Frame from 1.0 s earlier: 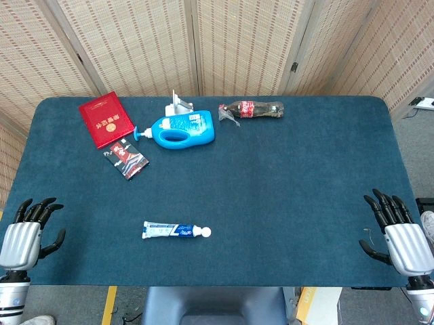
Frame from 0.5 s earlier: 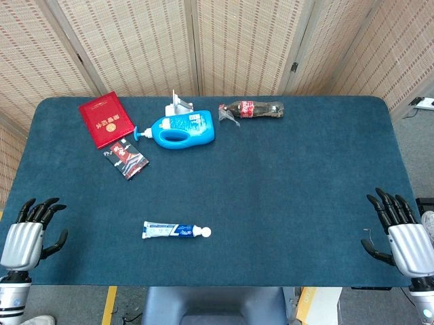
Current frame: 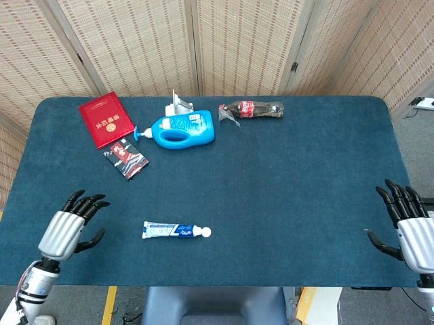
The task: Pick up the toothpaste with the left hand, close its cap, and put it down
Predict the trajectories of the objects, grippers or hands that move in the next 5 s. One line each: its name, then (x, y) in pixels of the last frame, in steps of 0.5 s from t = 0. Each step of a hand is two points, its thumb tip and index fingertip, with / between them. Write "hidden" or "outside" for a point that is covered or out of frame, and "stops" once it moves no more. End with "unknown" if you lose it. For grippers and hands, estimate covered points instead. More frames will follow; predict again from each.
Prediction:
blue and white toothpaste tube: (174, 230) (174, 230) (174, 230) (174, 230) (174, 230) (174, 224) (179, 215) (193, 219) (201, 221) stops
left robot hand: (103, 230)/(109, 204) (144, 244)/(158, 215) (162, 247)/(173, 222) (167, 241)/(176, 222) (169, 237)/(177, 222) (169, 231)/(173, 217) (170, 222)/(175, 209) (183, 226)/(189, 212) (191, 227)/(197, 213) stops
right robot hand: (368, 232)/(376, 188) (370, 232)/(378, 187) (371, 232)/(380, 187) (374, 233)/(384, 188) (375, 234)/(385, 189) (370, 234)/(378, 188) (342, 229)/(343, 183) (288, 228)/(277, 182) (252, 226)/(233, 182) (242, 227)/(216, 181) (235, 226)/(210, 182)

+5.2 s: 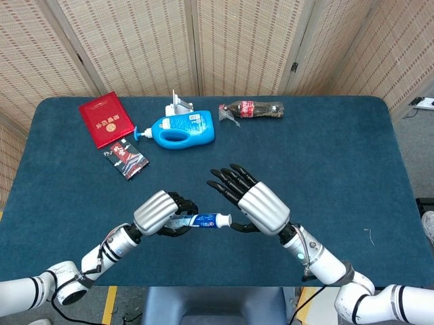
blue and white toothpaste tube: (198, 221) (193, 221) (195, 216) (196, 214) (197, 213) (198, 213) (197, 213) (196, 213) (192, 213) (186, 217) (184, 219)
left robot hand: (189, 227)/(196, 213) (184, 229)/(190, 214) (187, 225)/(191, 210) (188, 223)/(192, 208) (191, 222)/(195, 207) (193, 221)/(198, 206) (193, 221)/(198, 206) (191, 220)/(196, 206) (187, 221)/(191, 207) (179, 223)/(184, 207) (179, 224)/(189, 190)
right robot hand: (231, 225)/(207, 182) (227, 246)/(215, 186) (228, 242)/(211, 187) (218, 239)/(201, 185) (206, 237)/(190, 183) (198, 236)/(182, 183) (193, 236)/(178, 181) (194, 236)/(178, 181) (207, 236)/(190, 179) (241, 228)/(229, 169) (260, 219)/(252, 162)

